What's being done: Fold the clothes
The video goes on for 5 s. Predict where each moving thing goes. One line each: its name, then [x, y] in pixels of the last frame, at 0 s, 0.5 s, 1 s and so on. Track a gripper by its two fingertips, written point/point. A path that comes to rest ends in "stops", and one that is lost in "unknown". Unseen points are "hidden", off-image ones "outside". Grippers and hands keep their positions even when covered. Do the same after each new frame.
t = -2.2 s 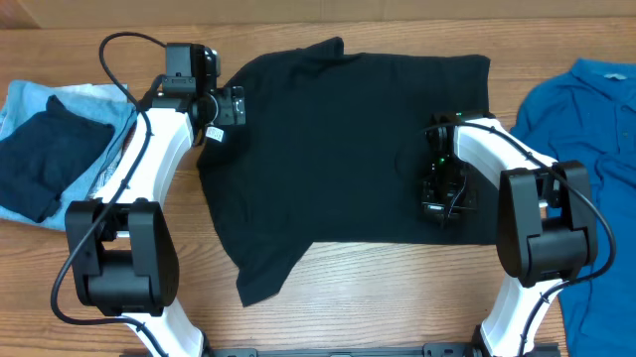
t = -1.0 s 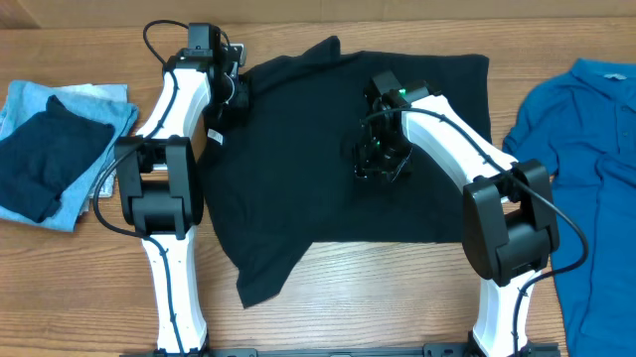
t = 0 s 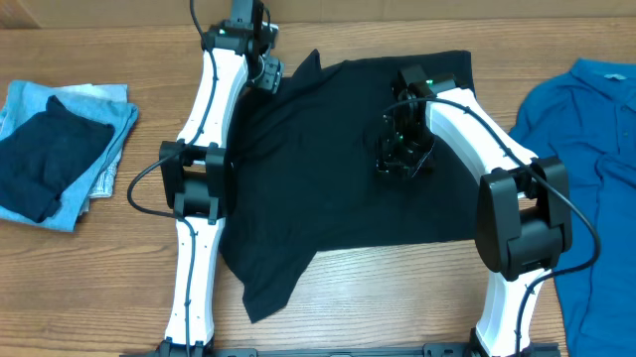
black t-shirt: [334, 166] [333, 165] [326, 161] stops
robot's left gripper: [246, 72]/[274, 79] [267, 84]/[267, 84] [225, 59]/[226, 59] [181, 60]/[229, 49] [239, 99]/[301, 97] [219, 239]/[266, 224] [222, 248]/[265, 231] [231, 255]/[270, 239] [202, 226]/[243, 208] [204, 264]/[251, 244] [240, 301]/[281, 288]
robot's right gripper: [378, 177]/[404, 178] [380, 177]/[406, 178] [381, 177]/[407, 178] [403, 139]/[429, 142] [463, 127]/[497, 136] [475, 140]/[510, 151] [470, 188]/[504, 203] [468, 202]/[497, 217] [466, 196]/[496, 212] [467, 190]/[498, 207] [467, 188]/[498, 206]

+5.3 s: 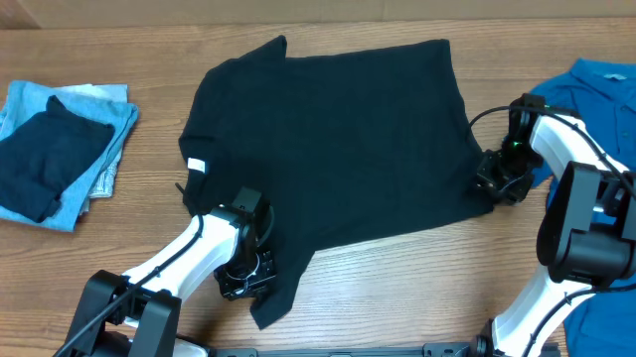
black t-shirt: [322, 159] [321, 153] [320, 138] [319, 129] stops
robot's left gripper: [261, 295]/[261, 295] [245, 269]/[245, 269] [210, 215]/[210, 215] [204, 183]/[205, 183] [207, 182]/[208, 181] [183, 178]/[220, 163] [228, 159]/[232, 159] [247, 189]/[247, 189] [224, 187]/[257, 190] [239, 188]/[270, 196] [250, 154]/[261, 157]
robot's right gripper: [472, 192]/[494, 204] [483, 195]/[484, 195] [474, 179]/[474, 179] [461, 137]/[461, 137] [461, 121]/[461, 121] [448, 112]/[469, 123] [456, 136]/[461, 138] [436, 156]/[437, 156] stops

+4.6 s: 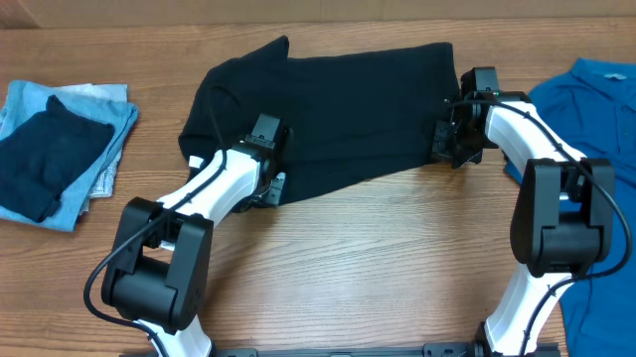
robot's left gripper: [242, 189]/[268, 196] [249, 146]/[261, 149] [252, 169]/[277, 178] [257, 195]/[266, 197] [254, 168]/[255, 168] [235, 131]/[241, 132] [220, 132]/[257, 138] [219, 137]/[256, 143] [217, 136]/[253, 142] stops
robot's right gripper: [435, 157]/[437, 157] [434, 157]/[438, 158] [434, 156]/[438, 157] [433, 156]/[439, 158] [433, 155]/[439, 156] [433, 152]/[439, 153] [431, 122]/[446, 125] [442, 129]/[461, 132] [452, 89]/[452, 89] [436, 86]/[453, 90] [443, 107]/[445, 108]

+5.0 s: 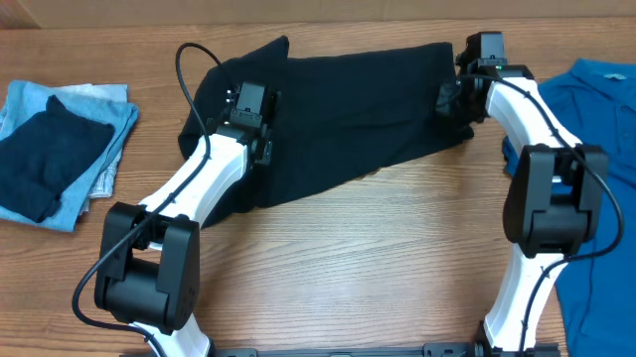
robot's left gripper: [214, 138]/[250, 144] [211, 138]/[249, 143] [230, 147]/[237, 147] [247, 169]/[250, 168] [230, 180]/[237, 179] [218, 140]/[233, 139] [185, 137]/[224, 130] [198, 147]/[237, 141] [214, 132]/[242, 122] [248, 128]/[266, 119] [234, 145]/[250, 134]
robot's right gripper: [443, 107]/[445, 108] [433, 75]/[435, 75] [448, 94]/[448, 94] [448, 120]/[448, 120] [451, 168]/[451, 168] [451, 177]/[453, 178] [449, 174]/[457, 176] [449, 173]/[457, 175] [438, 162]/[464, 169] stops

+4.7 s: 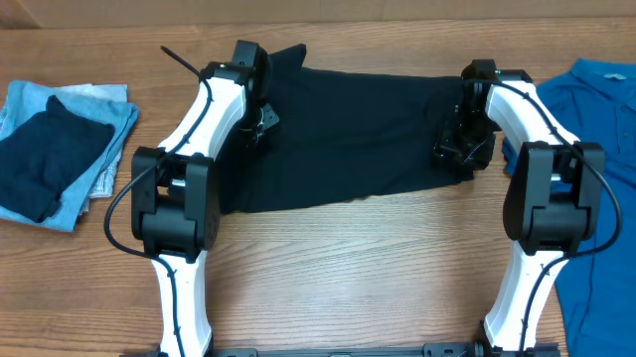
black t-shirt: [320, 135] [320, 135] [321, 131] [322, 132] [322, 132] [322, 132] [322, 132] [321, 131] [319, 133] [317, 143] [315, 149]
robot's left gripper: [250, 140]/[266, 131] [240, 141]/[244, 138] [242, 107]/[242, 107] [225, 121]/[259, 109] [223, 61]/[263, 57] [233, 59]/[272, 61] [234, 56]/[268, 58] [254, 51]/[254, 51] [249, 59]/[249, 59] [227, 89]/[227, 89] [231, 113]/[231, 113]
robot's right gripper: [439, 162]/[464, 169] [439, 162]/[464, 169] [439, 162]/[464, 169] [450, 144]/[477, 149] [450, 76]/[480, 83] [437, 81]/[465, 88] [440, 84]/[460, 89] [450, 84]/[450, 84] [448, 80]/[448, 80] [446, 93]/[446, 93] [445, 122]/[445, 122]

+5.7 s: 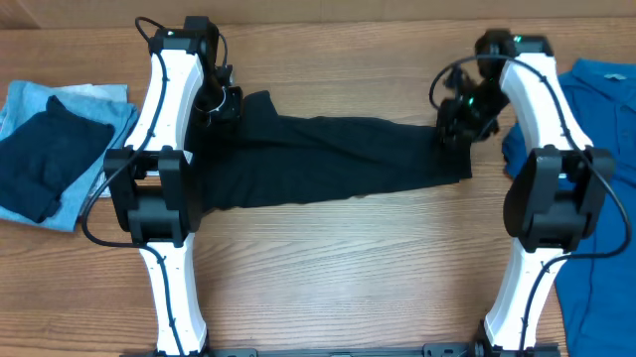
black t-shirt: [312, 159] [311, 159] [310, 159] [309, 160] [309, 160] [309, 160] [309, 160] [306, 163] [302, 168] stops
robot's left gripper: [231, 131]/[231, 131] [231, 128]/[231, 128] [231, 125]/[231, 125] [217, 119]/[239, 117] [249, 100]/[278, 96] [240, 110]/[269, 103] [245, 123]/[245, 123] [249, 167]/[249, 167] [229, 175]/[229, 175] stops
robot's right gripper: [436, 149]/[451, 150] [426, 153]/[426, 153] [419, 184]/[419, 184] [416, 178]/[419, 178] [414, 175]/[418, 175] [414, 175]/[418, 175] [414, 175]/[418, 175] [414, 175]/[419, 175] [441, 166]/[448, 166] [429, 151]/[444, 153] [421, 147]/[436, 150]

